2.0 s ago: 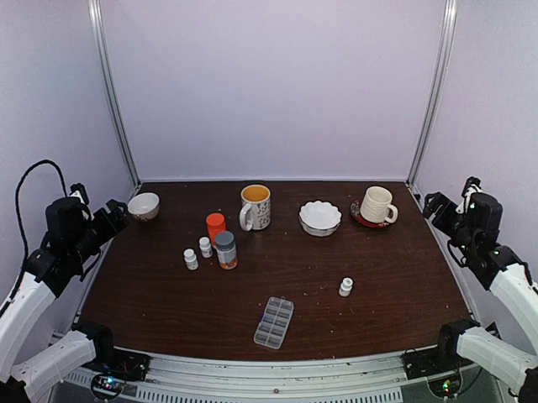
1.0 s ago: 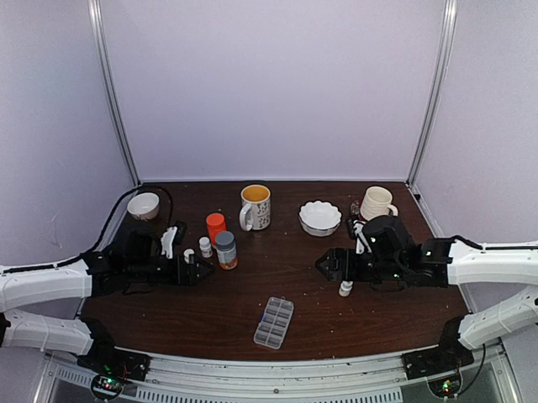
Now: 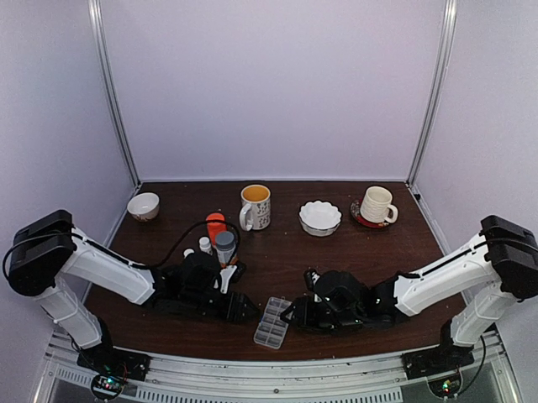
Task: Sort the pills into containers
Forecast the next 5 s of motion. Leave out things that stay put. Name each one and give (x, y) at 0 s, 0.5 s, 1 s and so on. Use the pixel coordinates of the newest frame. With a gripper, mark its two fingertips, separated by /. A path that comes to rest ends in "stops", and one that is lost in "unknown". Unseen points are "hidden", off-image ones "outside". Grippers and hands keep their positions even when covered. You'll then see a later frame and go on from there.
clear plastic pill organizer: (274, 322) (273, 323) (272, 323) (272, 323) (272, 323) (272, 323) (272, 323) (269, 322) (261, 314) (254, 306) (254, 306)
robot's left gripper: (246, 311)/(259, 313) (253, 315)/(262, 316) (258, 315)/(262, 315) (250, 317)/(257, 317) (252, 318)/(258, 318) (256, 318)/(259, 318) (256, 317)/(257, 317) (253, 315)/(253, 315) (236, 314)/(239, 314) (233, 314)/(237, 314) (223, 307)/(235, 307)
robot's right gripper: (281, 318)/(294, 321) (280, 323)/(289, 326) (280, 323)/(288, 326) (280, 324)/(288, 326) (279, 324)/(287, 326) (278, 324)/(286, 326) (279, 324)/(286, 326) (279, 323)/(286, 325) (279, 323)/(285, 326) (276, 315)/(291, 319) (271, 301)/(289, 305)

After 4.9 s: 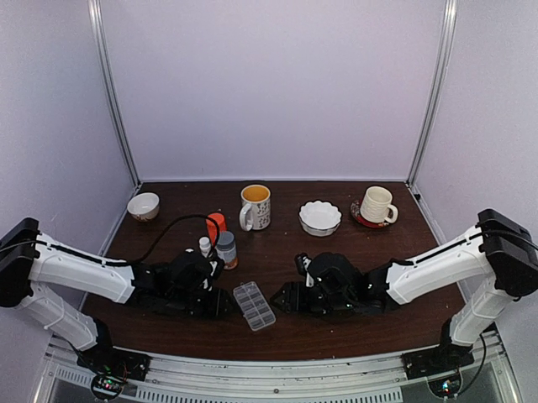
clear plastic pill organizer: (254, 306) (254, 306) (254, 306) (255, 306) (256, 307) (254, 307) (254, 306) (253, 306) (253, 301) (254, 292) (253, 276)
robot's left gripper: (226, 307)/(236, 307) (230, 305)/(243, 301) (236, 303)/(244, 300) (240, 301)/(243, 300) (238, 302)/(239, 302) (235, 304)/(239, 303) (237, 304)/(239, 303) (235, 304)/(237, 303) (232, 305)/(234, 305) (210, 295)/(218, 294) (213, 284)/(221, 282)
robot's right gripper: (271, 301)/(289, 305) (261, 304)/(278, 308) (259, 311)/(274, 314) (257, 310)/(274, 314) (258, 305)/(274, 310) (255, 304)/(268, 309) (253, 301)/(268, 308) (252, 301)/(267, 308) (255, 304)/(260, 307) (258, 291)/(263, 294) (262, 277)/(266, 280)

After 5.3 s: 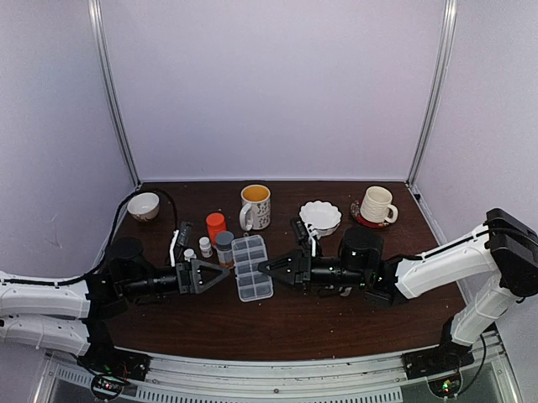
clear plastic pill organizer: (252, 268) (248, 274) (242, 277) (229, 280) (222, 291) (226, 302) (234, 307) (240, 310) stops
robot's left gripper: (222, 272)/(228, 271) (232, 261)/(237, 259) (235, 261)/(237, 260) (223, 257)/(230, 257) (221, 275)/(229, 278) (222, 287)/(238, 295) (230, 289)/(249, 295) (222, 287)/(254, 298) (214, 303)/(245, 313) (212, 308)/(243, 316) (205, 310)/(230, 312)
robot's right gripper: (260, 267)/(262, 270) (256, 274)/(257, 277) (253, 278)/(258, 282) (260, 285)/(273, 288) (267, 287)/(282, 290) (275, 286)/(290, 289) (277, 289)/(292, 291) (278, 291)/(294, 293) (269, 301)/(284, 304) (244, 293)/(259, 298) (244, 299)/(258, 305)

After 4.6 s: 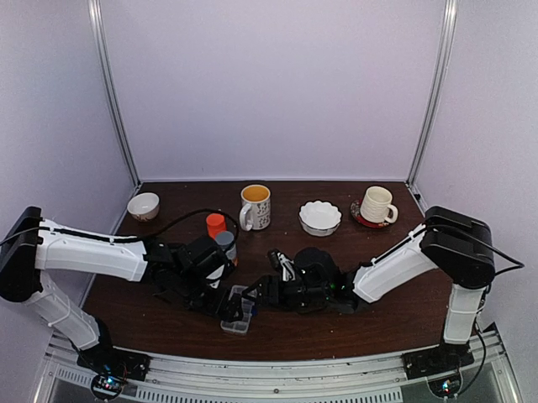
clear plastic pill organizer: (240, 310) (240, 310) (236, 310) (232, 310) (230, 310) (230, 310) (232, 313) (233, 315) stops
robot's left gripper: (212, 310)/(242, 317) (207, 311)/(227, 311) (210, 313)/(228, 312) (201, 307)/(224, 307) (203, 311)/(212, 311) (205, 313)/(207, 313) (219, 313)/(219, 313) stops
robot's right gripper: (244, 294)/(259, 299) (243, 300)/(257, 306) (239, 296)/(250, 305) (238, 296)/(249, 304) (235, 295)/(249, 299) (235, 299)/(249, 304) (234, 304)/(248, 311) (239, 306)/(250, 313) (238, 304)/(248, 312) (242, 306)/(250, 313) (241, 308)/(250, 315)

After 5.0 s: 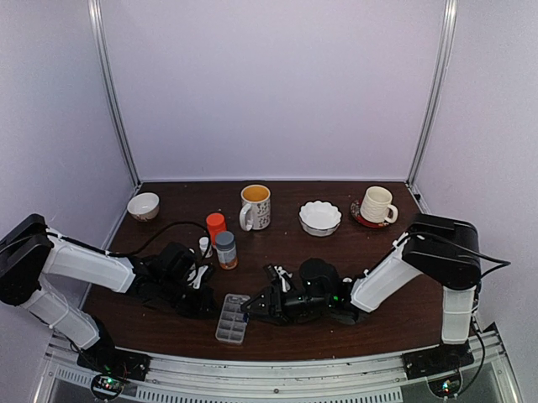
robot's left gripper: (220, 313)/(221, 313) (220, 313)/(220, 313) (221, 314)/(221, 314) (230, 310)/(230, 310) (208, 297)/(224, 299) (200, 314)/(211, 316) (201, 327)/(210, 328) (211, 326)/(218, 326) stops
robot's right gripper: (242, 308)/(251, 315) (236, 308)/(246, 314) (236, 308)/(246, 314) (234, 306)/(245, 311) (251, 305)/(263, 310) (248, 312)/(259, 317) (245, 321)/(255, 325) (246, 321)/(254, 325) stops

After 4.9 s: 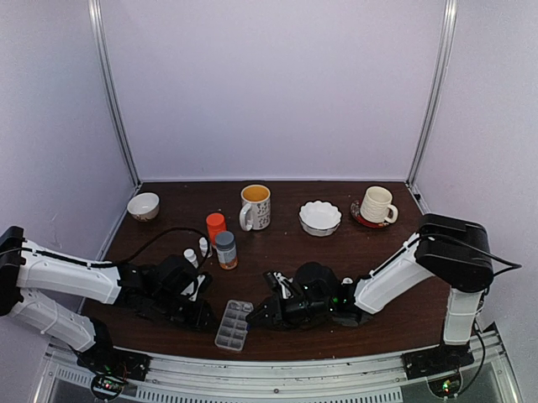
clear plastic pill organizer: (235, 325) (233, 325) (232, 325) (251, 302) (260, 290) (262, 288) (262, 287) (260, 284) (259, 279) (262, 280) (265, 281)
robot's left gripper: (209, 324)/(217, 324) (210, 324)/(218, 324) (209, 324)/(217, 324) (205, 298)/(219, 299) (218, 290)/(245, 299) (237, 282)/(266, 295) (232, 279)/(260, 294) (232, 281)/(260, 298) (231, 281)/(255, 297) (233, 277)/(262, 295) (238, 272)/(266, 291)
robot's right gripper: (247, 320)/(252, 322) (247, 322)/(253, 325) (249, 323)/(250, 324) (263, 297)/(263, 297) (270, 285)/(271, 285) (270, 282)/(271, 283) (271, 282)/(271, 283) (271, 281)/(271, 281) (269, 274)/(270, 275) stops

